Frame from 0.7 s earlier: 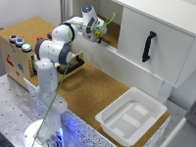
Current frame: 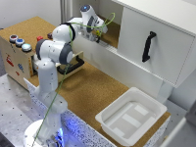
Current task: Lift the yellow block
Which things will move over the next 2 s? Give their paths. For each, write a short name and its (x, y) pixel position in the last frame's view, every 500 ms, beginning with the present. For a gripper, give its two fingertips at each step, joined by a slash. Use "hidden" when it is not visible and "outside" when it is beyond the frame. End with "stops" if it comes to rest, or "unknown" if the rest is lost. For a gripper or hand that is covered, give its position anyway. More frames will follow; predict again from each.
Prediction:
yellow block: (98, 33) (98, 30) (96, 32) (93, 35) (84, 39)
gripper: (100, 31)/(97, 30) (100, 29)/(97, 27) (98, 31)/(95, 30) (95, 34)/(92, 32) (87, 37)/(83, 36)

